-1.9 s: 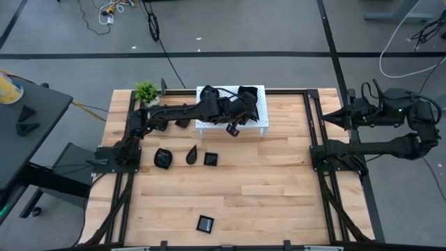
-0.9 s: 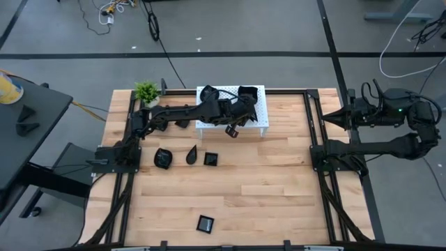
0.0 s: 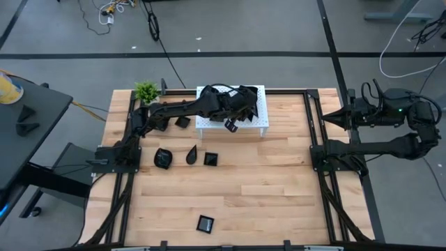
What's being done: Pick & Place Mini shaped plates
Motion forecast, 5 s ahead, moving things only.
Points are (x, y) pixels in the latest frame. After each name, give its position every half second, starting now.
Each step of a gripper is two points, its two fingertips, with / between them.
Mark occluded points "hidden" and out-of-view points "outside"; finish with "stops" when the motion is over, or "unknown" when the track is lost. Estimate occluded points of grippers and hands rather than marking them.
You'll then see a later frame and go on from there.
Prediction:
robot's left gripper: (251, 111)/(251, 110) (248, 111)/(248, 111) (248, 113)/(248, 112) (247, 112)/(248, 112) (247, 112)/(248, 112) (247, 113)/(249, 111) (250, 112)/(253, 111) (257, 132)/(260, 133) (247, 154)/(250, 155) (246, 152)/(248, 154) (240, 133)/(240, 133)

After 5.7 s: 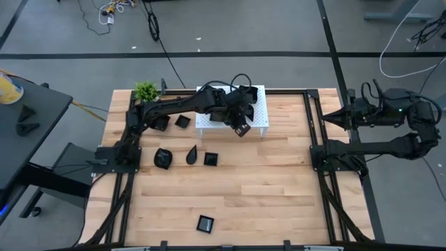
robot's left gripper: (243, 125)/(243, 125) (247, 124)/(247, 124) (252, 124)/(252, 124) (253, 125)/(253, 125) (253, 103)/(253, 103) (253, 102)/(253, 102) (253, 106)/(253, 106) (251, 110)/(251, 110) stops

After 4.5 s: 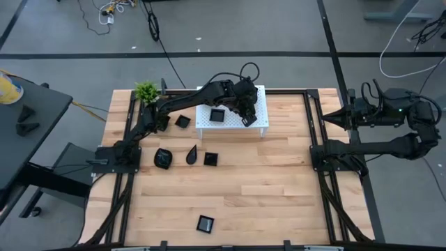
robot's left gripper: (250, 110)/(250, 110) (249, 111)/(249, 111) (248, 113)/(248, 113) (250, 113)/(250, 113) (250, 109)/(250, 109) (250, 111)/(250, 111) (246, 113)/(246, 113) (244, 116)/(244, 116) (244, 109)/(244, 109) (236, 129)/(236, 129) (234, 145)/(234, 145)

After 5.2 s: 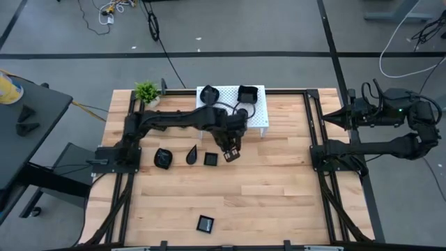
robot's left gripper: (232, 150)/(232, 150) (215, 163)/(215, 163) (208, 184)/(208, 185) (198, 206)/(199, 208) (197, 222)/(202, 227) (198, 226)/(205, 231) (199, 223)/(206, 227) (199, 224)/(206, 228) (201, 224)/(205, 227) stops

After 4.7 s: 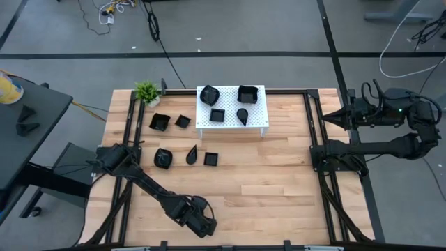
black square plate: (206, 224) (212, 216) (218, 208) (224, 188) (225, 168) (224, 149) (220, 130) (217, 112) stops
robot's left gripper: (202, 226)/(204, 227) (204, 225)/(204, 225) (213, 210)/(213, 210) (219, 187)/(219, 187) (219, 169)/(219, 169) (220, 139)/(220, 139) (215, 117)/(215, 117) (212, 112)/(213, 112) (212, 110)/(212, 110) (214, 115)/(214, 115) (212, 111)/(212, 111)

